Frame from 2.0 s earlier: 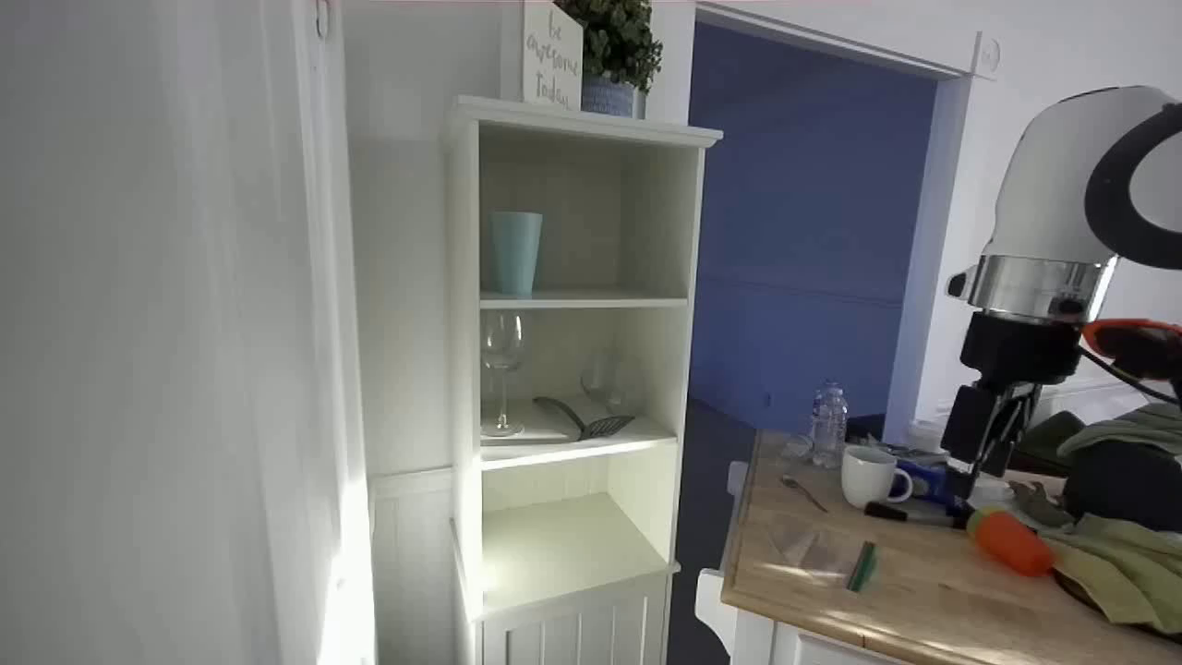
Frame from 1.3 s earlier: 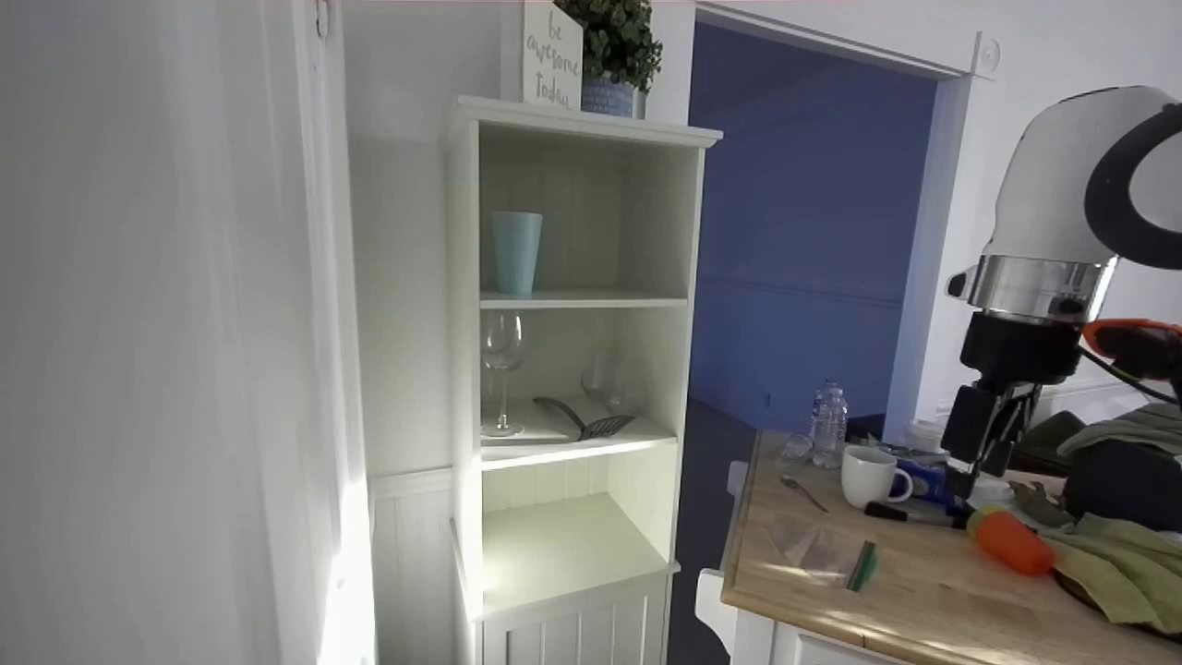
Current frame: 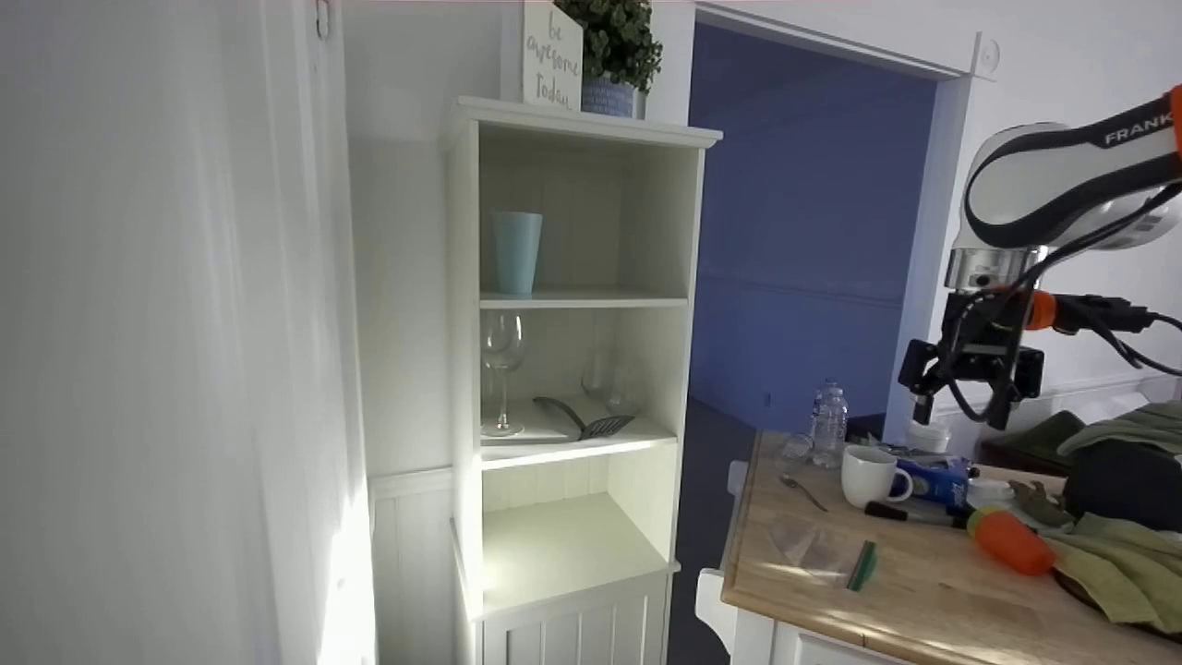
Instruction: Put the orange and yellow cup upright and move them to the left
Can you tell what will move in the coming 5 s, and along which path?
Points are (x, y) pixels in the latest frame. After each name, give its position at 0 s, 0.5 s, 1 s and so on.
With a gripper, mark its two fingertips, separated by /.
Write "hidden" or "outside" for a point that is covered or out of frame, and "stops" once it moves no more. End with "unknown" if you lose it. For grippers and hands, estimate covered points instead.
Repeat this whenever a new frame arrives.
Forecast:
gripper: (993, 426)/(923, 422) (992, 427)/(922, 416) (1010, 441)/(944, 429) (1034, 454)/(971, 443) (1029, 457)/(966, 448) (996, 454)/(945, 450) (1011, 472)/(968, 473) (1009, 487)/(970, 488) (1005, 495)/(969, 499) (1020, 504)/(988, 515) (1024, 514)/(1002, 524)

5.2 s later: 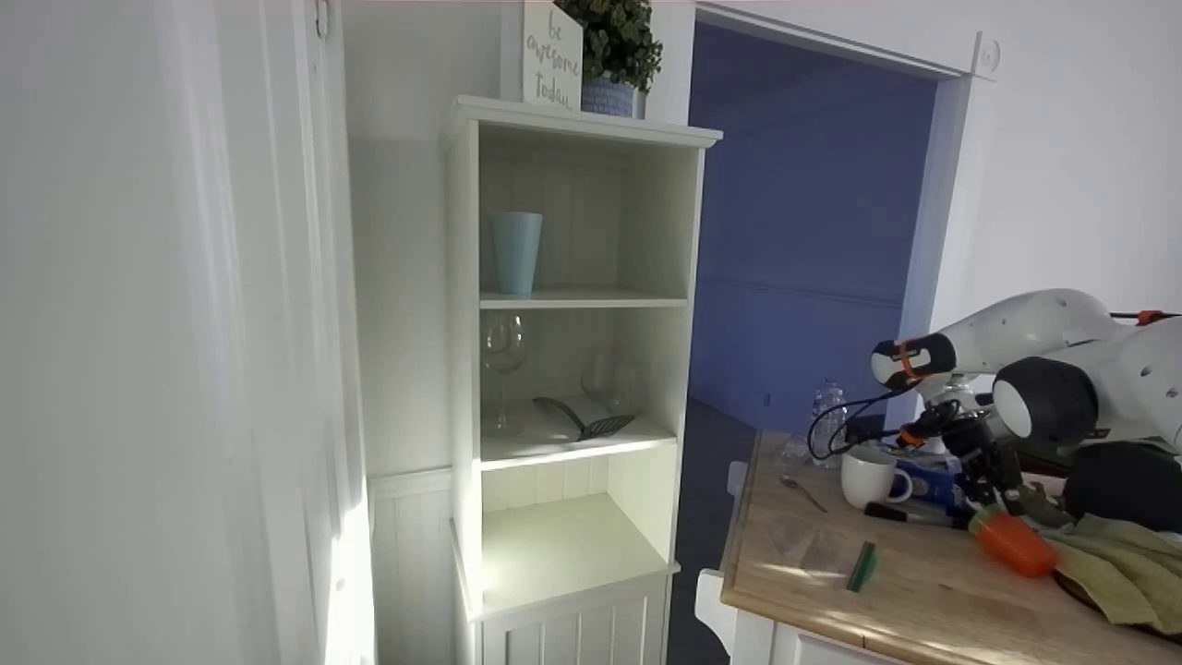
orange and yellow stacked cups: (1012, 541) (1012, 539) (1002, 524) (985, 489) (981, 462) (1001, 459) (974, 457) (908, 464) (852, 475) (826, 478) (817, 480)
gripper: (1020, 514)/(1004, 522) (1013, 513)/(1010, 515) (1011, 505)/(1008, 506) (995, 469)/(991, 470) (1000, 434)/(996, 435) (1031, 434)/(1026, 435) (1014, 436)/(1009, 437) (930, 447)/(926, 447) (872, 464)/(869, 464) (849, 469)/(845, 468) (843, 469)/(840, 469)

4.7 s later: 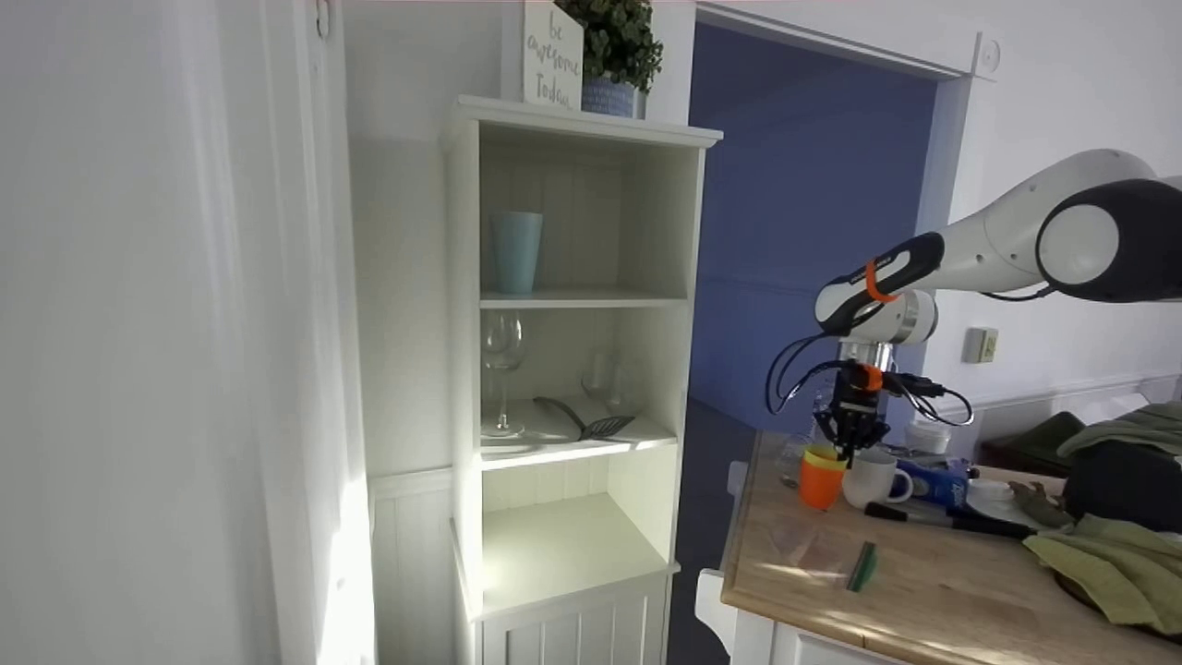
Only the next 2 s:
gripper: (847, 468)/(844, 467) (841, 474)/(837, 474) (834, 479)/(828, 478) (871, 455)/(839, 455) (906, 409)/(867, 419)

